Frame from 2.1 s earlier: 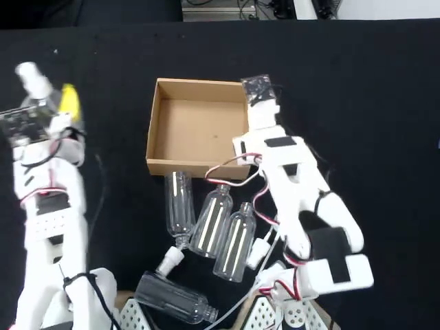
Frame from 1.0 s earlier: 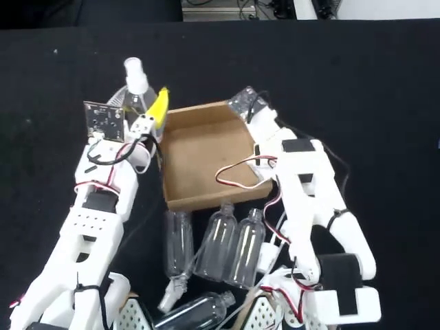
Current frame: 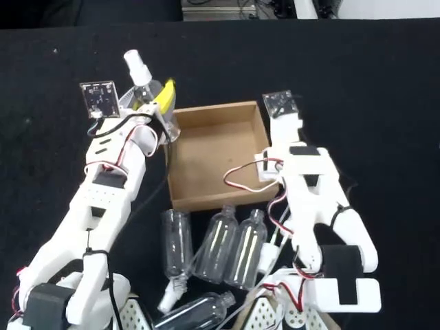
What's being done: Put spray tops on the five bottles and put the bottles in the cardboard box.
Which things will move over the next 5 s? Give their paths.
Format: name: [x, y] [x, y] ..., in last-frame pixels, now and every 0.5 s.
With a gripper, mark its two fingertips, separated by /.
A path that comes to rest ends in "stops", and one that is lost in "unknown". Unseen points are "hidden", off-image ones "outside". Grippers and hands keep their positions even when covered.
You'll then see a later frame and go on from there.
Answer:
clear plastic bottle: [157, 111] [161, 115] [165, 118] [168, 123] [169, 128] [166, 126] [161, 124] [158, 122] [159, 123] [157, 127] [157, 128]
white spray top: [142, 75] [149, 78] [156, 81] [162, 88] [164, 97] [163, 96] [157, 95] [152, 93] [153, 95] [153, 101] [153, 103]
cardboard box: [219, 155] [215, 156] [212, 156] [210, 156] [209, 156] [207, 155] [203, 153] [200, 151] stops
left gripper: [136, 85]/[171, 80] [143, 87]/[177, 83] [150, 88]/[183, 87] [155, 93]/[187, 94] [156, 98]/[187, 101] [154, 95]/[184, 101] [148, 94]/[179, 99] [144, 92]/[174, 96] [145, 94]/[176, 98] [143, 101]/[176, 105] [136, 109]/[175, 113]
right gripper: [282, 147]/[275, 148] [280, 152]/[273, 153] [278, 157]/[271, 158] stops

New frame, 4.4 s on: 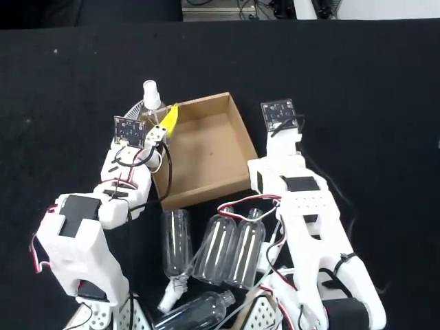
clear plastic bottle: [157, 126] [157, 128] [157, 129] [157, 130] [157, 130] [157, 129] [157, 129] [159, 131] [164, 133] [175, 141] [183, 146]
white spray top: [153, 101] [153, 103] [153, 104] [153, 106] [153, 106] [152, 106] [153, 107] [156, 107] [169, 112] [199, 144] [219, 163]
left gripper: [144, 100]/[177, 104] [137, 108]/[175, 111] [130, 115]/[174, 119] [122, 126]/[172, 130] [115, 147]/[171, 151] [117, 162]/[165, 163] [126, 168]/[161, 175] [127, 172]/[160, 181] [127, 173]/[159, 183] [127, 173]/[159, 183] [118, 160]/[159, 167]
right gripper: [277, 157]/[270, 159] [277, 157]/[270, 159] [278, 157]/[271, 159] [278, 157]/[271, 159] [278, 157]/[271, 159] [277, 157]/[271, 159] [276, 158]/[269, 160] [274, 160]/[267, 162] [270, 163]/[263, 165] [251, 156]/[244, 159] [259, 145]/[253, 147]

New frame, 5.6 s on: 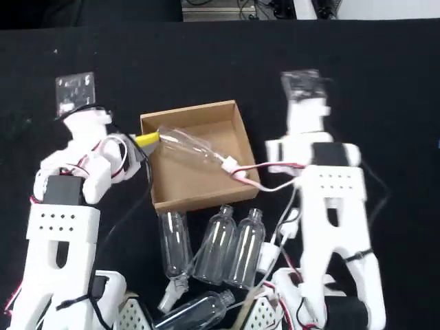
clear plastic bottle: [188, 146] [188, 146] [188, 146] [188, 149] [188, 152] [187, 150] [183, 140] [175, 134] [156, 142] [120, 140] [85, 139]
white spray top: [228, 164] [228, 164] [228, 164] [228, 164] [228, 164] [227, 155] [227, 133] [232, 118] [245, 117] [268, 120] [290, 123]
cardboard box: [198, 155] [198, 155] [198, 155] [198, 155] [198, 155] [201, 153] [204, 148] stops
left gripper: [100, 135]/[159, 135] [168, 125]/[179, 157] [187, 134]/[188, 158] [190, 137]/[189, 164] [193, 140]/[190, 169] [193, 138]/[192, 168] [188, 131]/[187, 160] [177, 126]/[180, 155] [154, 134]/[166, 158] [112, 139]/[137, 151] [70, 143]/[107, 144]
right gripper: [300, 132]/[293, 133] [317, 159]/[310, 159] [317, 159]/[310, 159] [316, 161]/[309, 160] [316, 162]/[309, 162] [316, 162]/[309, 162] [316, 162]/[309, 162] [318, 163]/[311, 163] [320, 161]/[314, 160] [317, 150]/[310, 150] [314, 140]/[307, 139]

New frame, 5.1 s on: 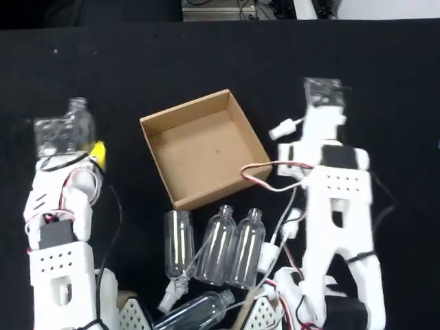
clear plastic bottle: [78, 138] [76, 144] [75, 149] [76, 151] [77, 152] [69, 139] [27, 147] hidden [3, 194] [7, 195] [10, 197]
cardboard box: [204, 148] [201, 149] [199, 150] [198, 152] stops
left gripper: [62, 144]/[101, 142] [62, 153]/[100, 145] [63, 161]/[98, 147] [64, 164]/[98, 148] [65, 165]/[99, 150] [57, 150]/[91, 137] [20, 152]/[43, 137] [0, 172]/[6, 155] [0, 188]/[7, 170] [0, 193]/[18, 177] [0, 195]/[23, 179]
right gripper: [313, 138]/[307, 137] [290, 134]/[283, 134] [267, 130]/[260, 131] [263, 131]/[256, 132] [264, 133]/[257, 135] [280, 136]/[273, 136] [290, 137]/[283, 136] stops

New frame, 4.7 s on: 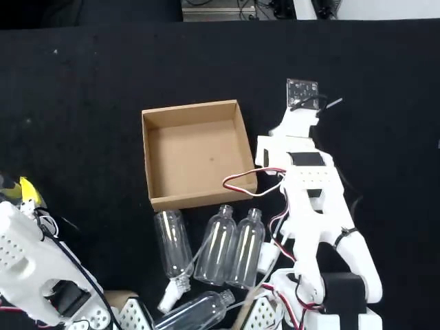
left gripper: [0, 194]/[22, 177] [0, 196]/[23, 178] [0, 193]/[22, 171] [0, 189]/[23, 168] [0, 189]/[22, 167] [0, 189]/[26, 165] [0, 187]/[22, 161] [0, 187]/[18, 160] [0, 186]/[5, 158] [0, 185]/[7, 158] [0, 190]/[22, 168]

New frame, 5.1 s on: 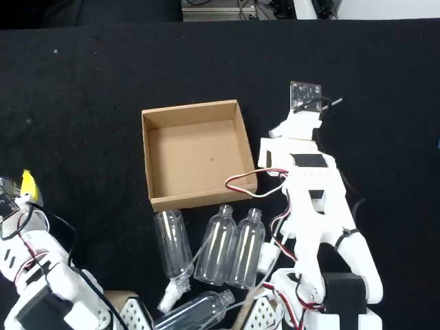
clear plastic bottle: [10, 196] [11, 194] [13, 192] [20, 182] [27, 172] [36, 167] [61, 160] [78, 158] [82, 158] stops
white spray top: [294, 124] [294, 124] [294, 124] [294, 124] [294, 124] [294, 124] [294, 124] [294, 124] [294, 124] [299, 136] [323, 151]
left gripper: [0, 190]/[25, 171] [0, 189]/[21, 169] [0, 187]/[16, 168] [3, 175]/[26, 158] [7, 163]/[36, 148] [15, 158]/[48, 145] [42, 147]/[76, 140] [61, 142]/[96, 136] [66, 143]/[101, 137] stops
right gripper: [293, 138]/[286, 138] [293, 138]/[286, 138] [293, 138]/[286, 138] [296, 139]/[289, 138] [300, 140]/[293, 139] [312, 123]/[304, 124] [303, 114]/[292, 131] [297, 115]/[293, 139] [290, 119]/[291, 139] [290, 130]/[290, 142] [313, 145]/[314, 156]

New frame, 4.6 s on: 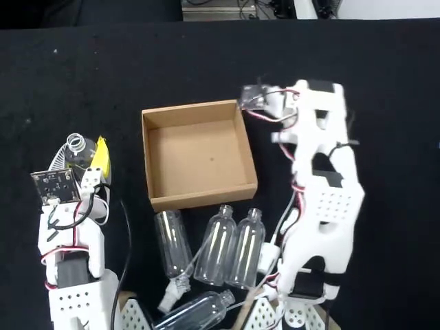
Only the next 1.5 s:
white spray top: [300, 139] [328, 154] [357, 169] [379, 181]
right gripper: [290, 133]/[290, 143] [319, 148]/[319, 159] [348, 164]/[349, 174] [371, 176]/[372, 187]

